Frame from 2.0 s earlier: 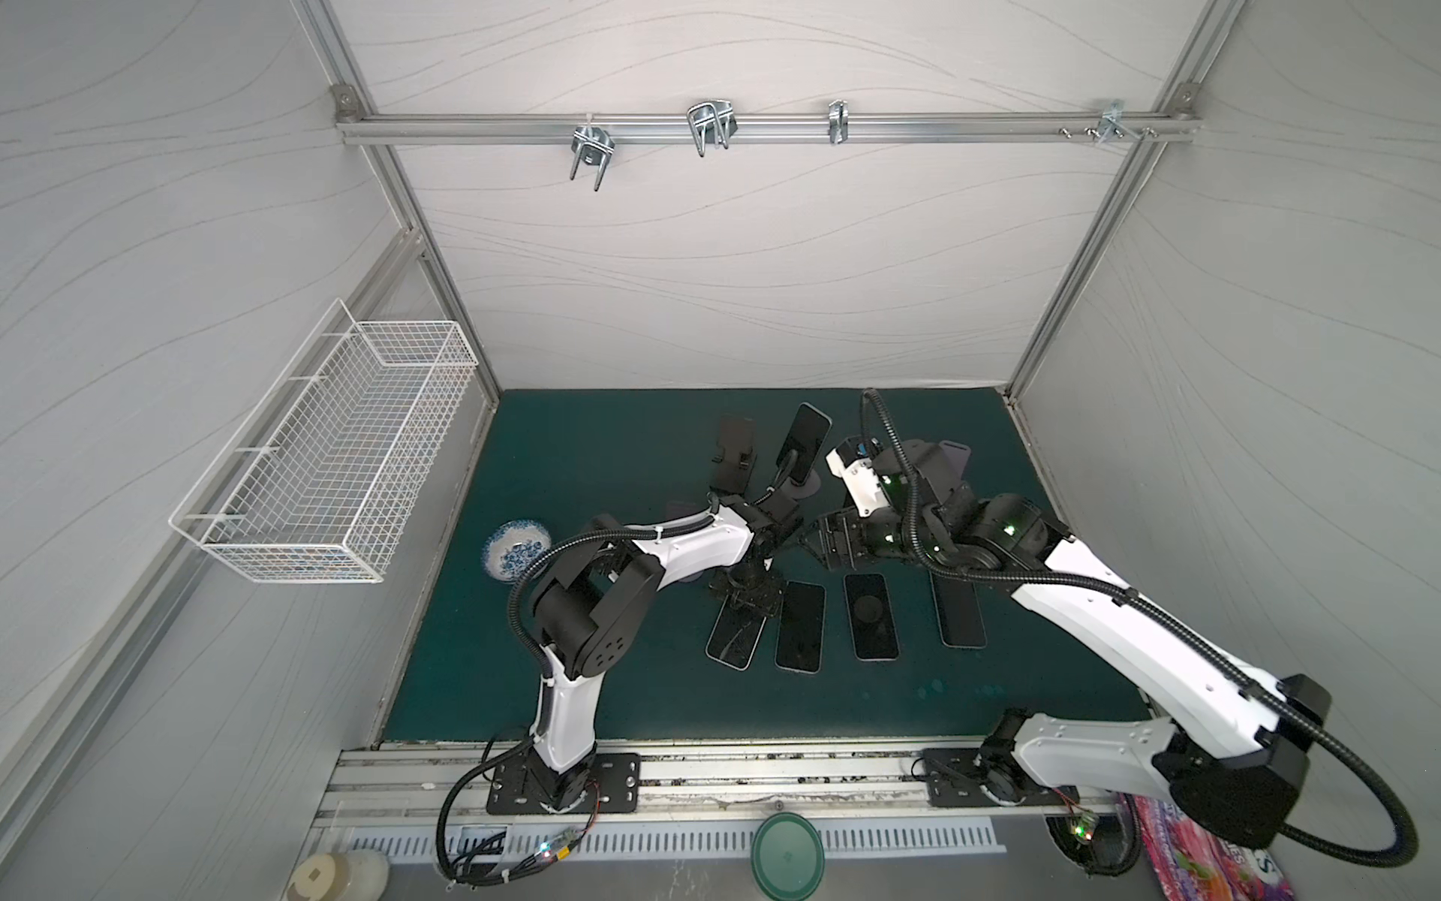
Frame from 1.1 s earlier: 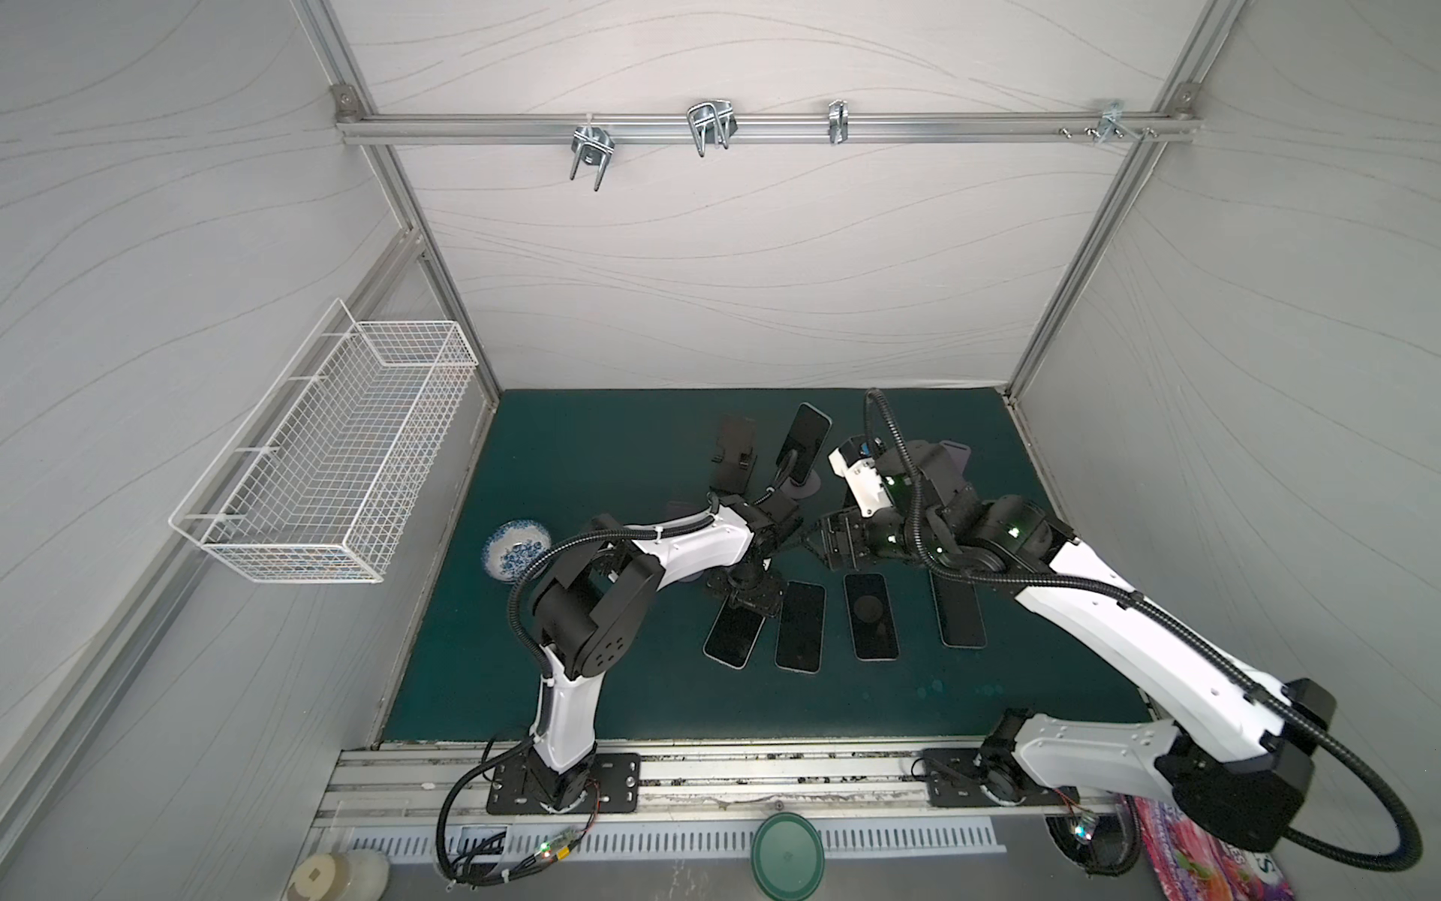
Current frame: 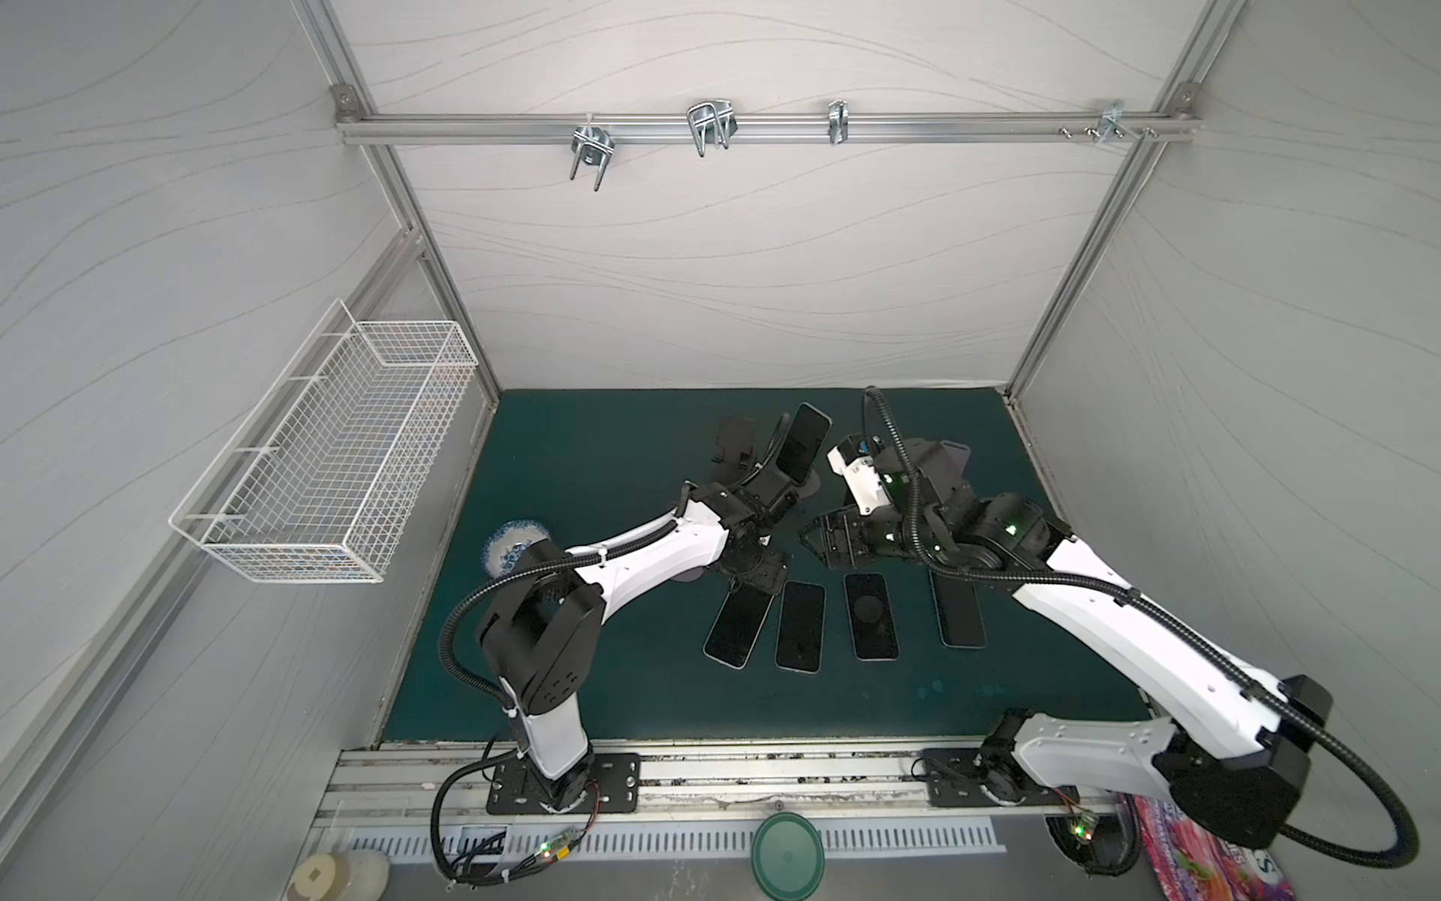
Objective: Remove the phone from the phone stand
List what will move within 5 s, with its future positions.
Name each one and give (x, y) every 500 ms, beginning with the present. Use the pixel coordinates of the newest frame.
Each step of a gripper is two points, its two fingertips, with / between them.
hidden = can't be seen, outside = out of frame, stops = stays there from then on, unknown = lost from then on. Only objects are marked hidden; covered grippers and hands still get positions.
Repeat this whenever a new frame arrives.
left gripper: (734, 577)/(779, 590) (739, 568)/(770, 581) (735, 567)/(763, 579) (732, 565)/(757, 577) (752, 536)/(743, 577) (772, 543)/(748, 588) (783, 547)/(754, 595) (795, 561)/(761, 604) stops
right gripper: (799, 534)/(824, 568) (811, 525)/(833, 559) (823, 510)/(839, 547) (835, 496)/(844, 536) (847, 475)/(851, 514) (847, 462)/(849, 502) (847, 460)/(847, 500) (844, 460)/(842, 500) (837, 456)/(835, 495) (830, 453)/(827, 489) (824, 454)/(821, 490)

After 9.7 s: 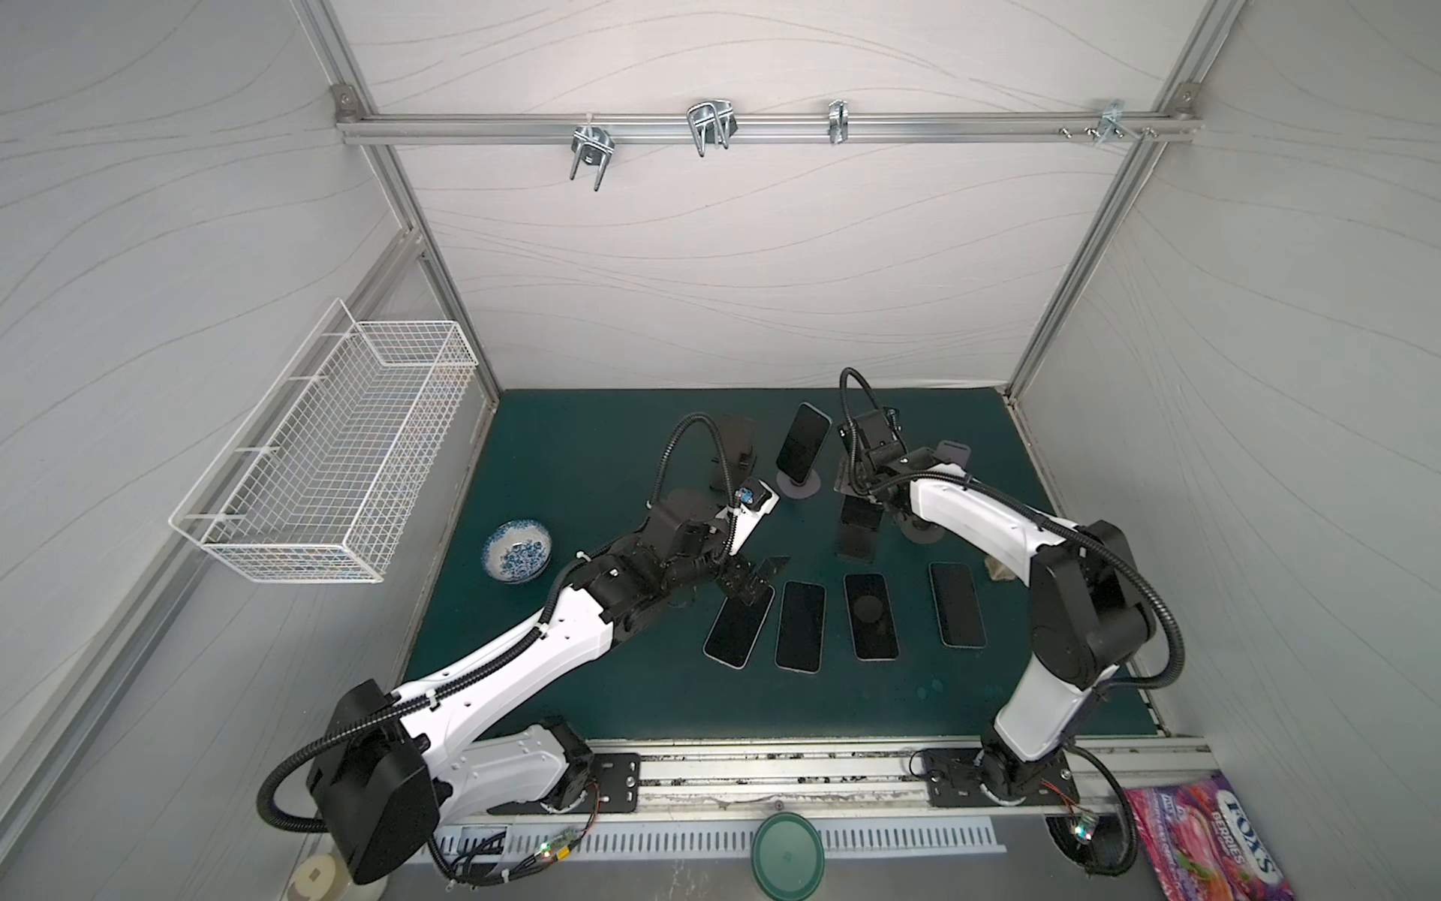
black phone: (862, 489) (862, 489) (862, 489) (862, 488) (862, 487) (862, 484) (862, 484) (839, 497) (792, 546) (767, 582) (750, 596)
left gripper: (790, 559)/(757, 604) (790, 559)/(757, 604) (790, 559)/(757, 604) (789, 557)/(755, 603) (788, 556)/(754, 601) (786, 554)/(754, 599) (779, 543)/(748, 590) (738, 544)/(713, 593) (695, 566)/(672, 614) (681, 596)/(659, 646) (674, 590)/(653, 642)
right gripper: (851, 460)/(838, 491) (858, 464)/(840, 489) (867, 471)/(842, 484) (873, 475)/(842, 481) (878, 480)/(842, 478) (880, 482)/(844, 475) (880, 484)/(844, 475) (859, 496)/(821, 487) (814, 541)/(776, 530) (790, 572)/(751, 561) (775, 583)/(736, 571)

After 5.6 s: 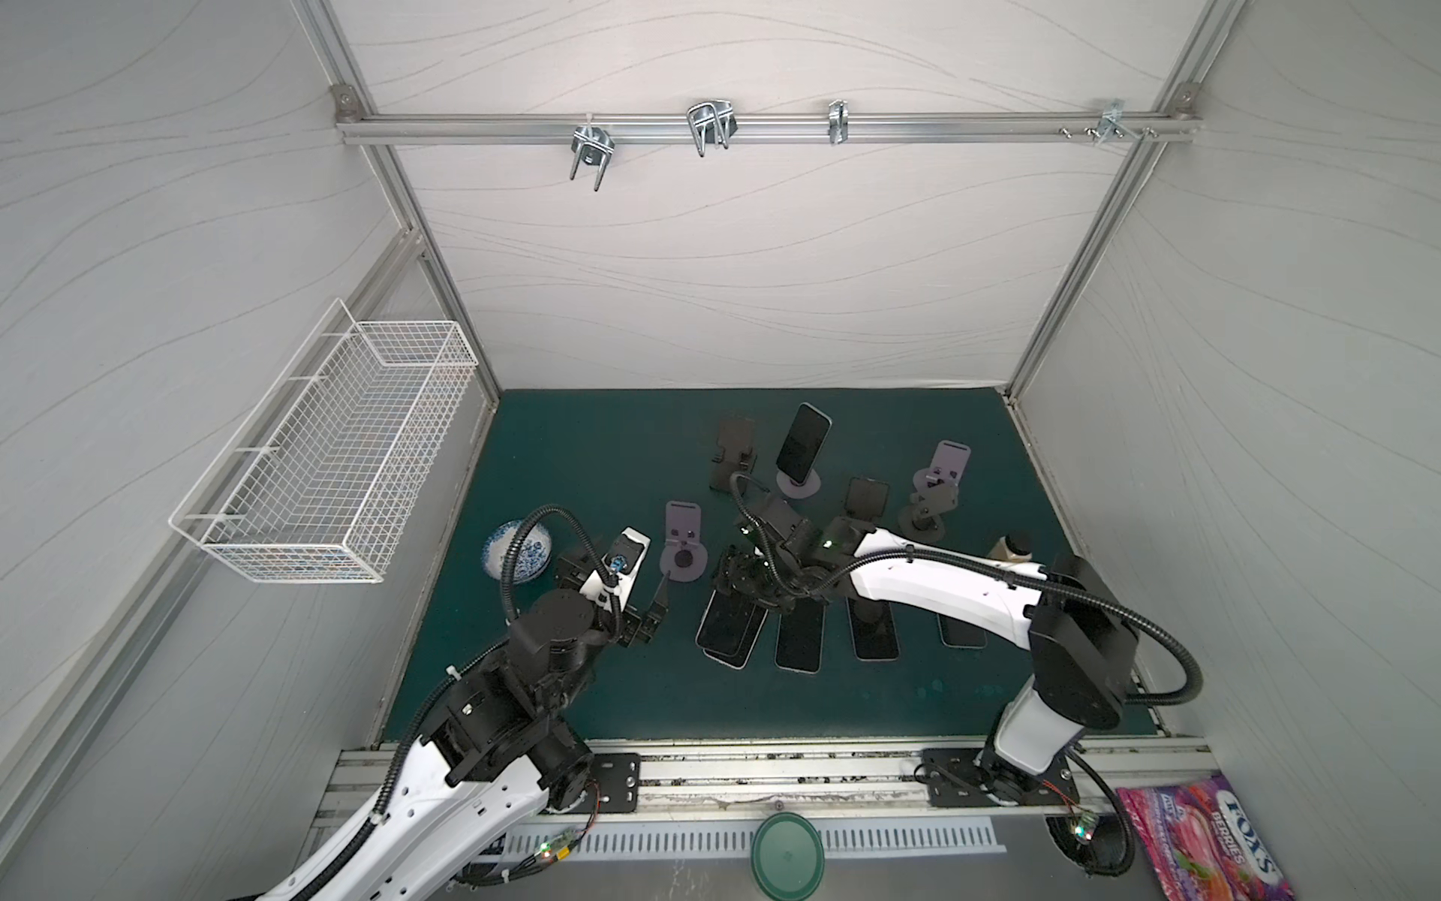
black phone: (729, 613) (709, 620) (689, 624) (680, 625) stops
left gripper: (666, 583)/(646, 637) (654, 574)/(638, 635) (644, 569)/(631, 635) stops
right gripper: (757, 597)/(718, 583) (736, 605)/(697, 593) (716, 608)/(677, 596) (707, 610)/(669, 596) (708, 614)/(670, 600) (709, 619)/(671, 603) (709, 619)/(669, 604) (710, 618)/(667, 602) (712, 616)/(664, 597) (712, 598)/(666, 576) (722, 583)/(683, 560)

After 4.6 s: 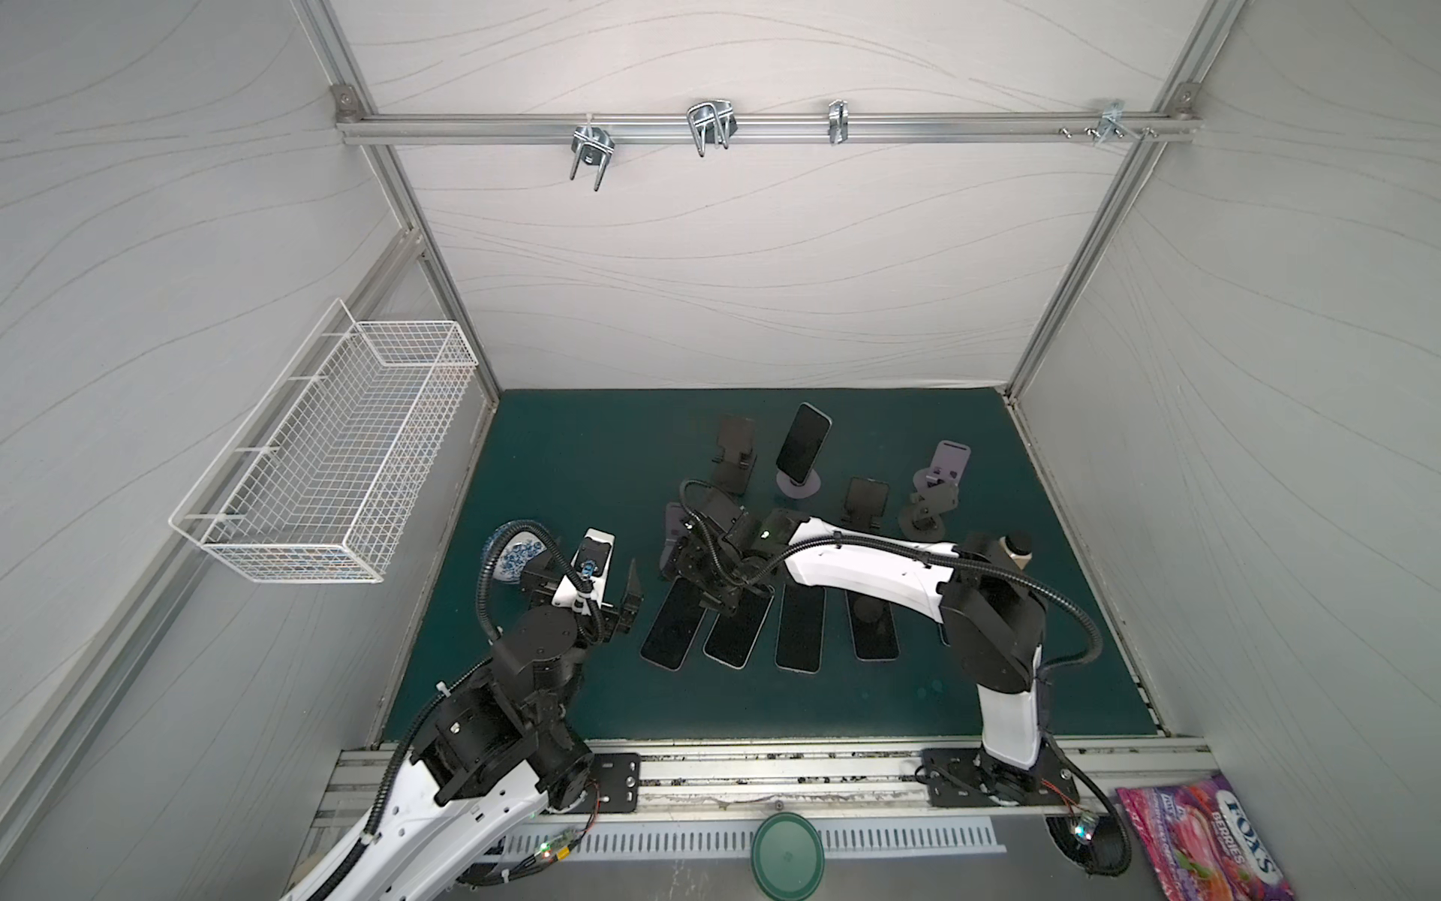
left gripper: (633, 561)/(624, 628) (642, 561)/(633, 623) (651, 561)/(642, 617) (691, 550)/(677, 598) (726, 538)/(709, 580) (744, 524)/(727, 564) (762, 510)/(746, 548) (780, 492)/(764, 530) (798, 475)/(781, 513) (809, 460)/(787, 496) (817, 450)/(797, 486)
right gripper: (712, 595)/(666, 572) (725, 580)/(687, 556) (739, 565)/(707, 541) (781, 543)/(752, 516) (819, 525)/(793, 496) (839, 527)/(818, 497) (858, 529)/(844, 498) (866, 526)/(852, 493) (869, 521)/(856, 488) (868, 514)/(856, 481) (859, 504)/(843, 477)

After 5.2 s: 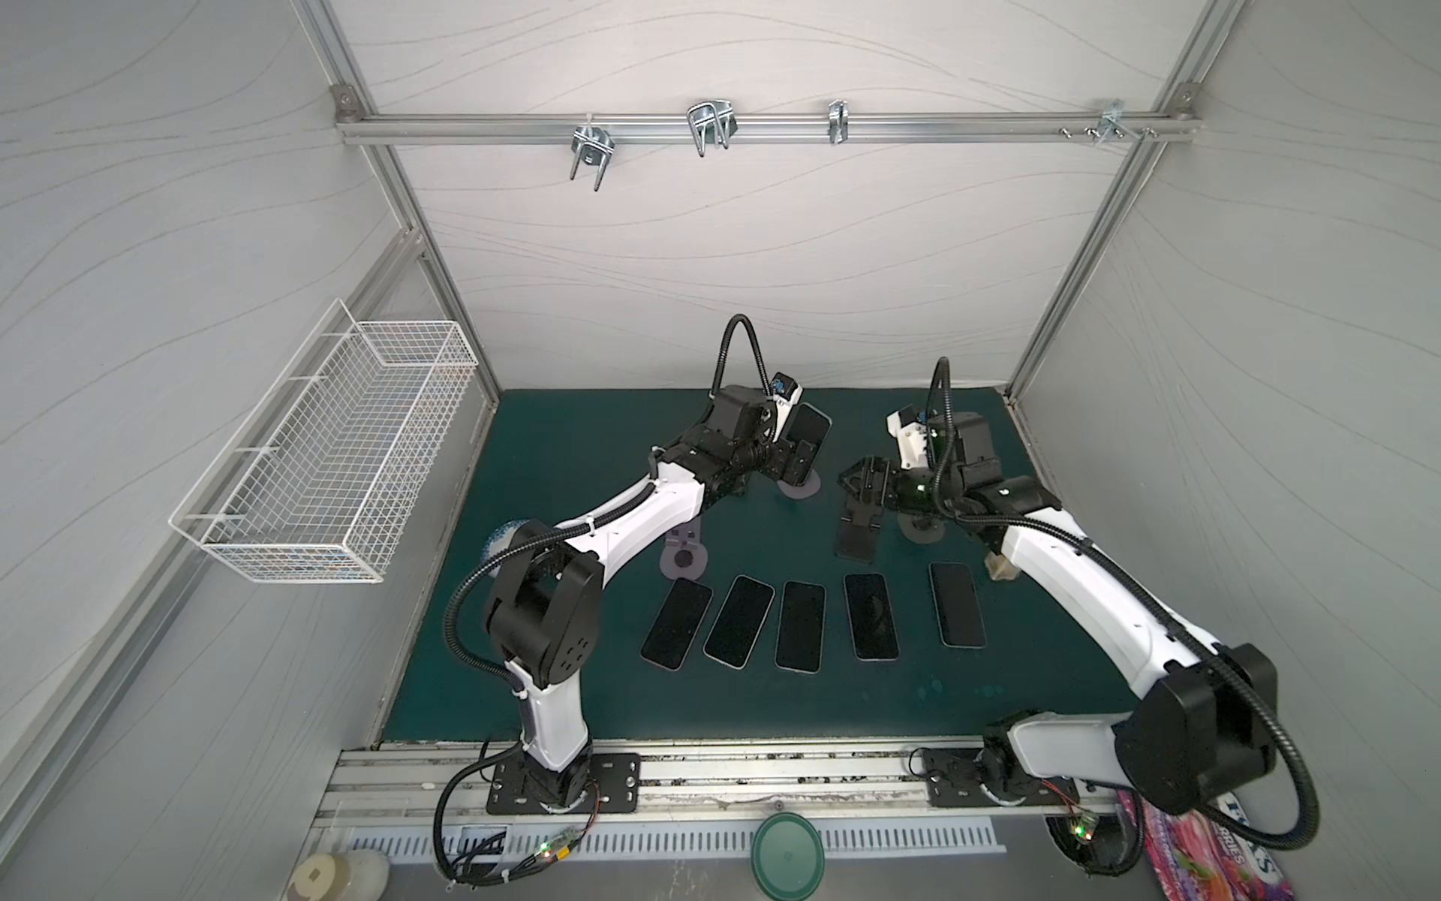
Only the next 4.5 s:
left gripper: (819, 446)/(802, 482) (826, 439)/(803, 475) (830, 435)/(803, 471) (829, 434)/(802, 470) (831, 431)/(802, 468) (833, 428)/(802, 466) (835, 428)/(801, 464) (833, 430)/(795, 461) stops

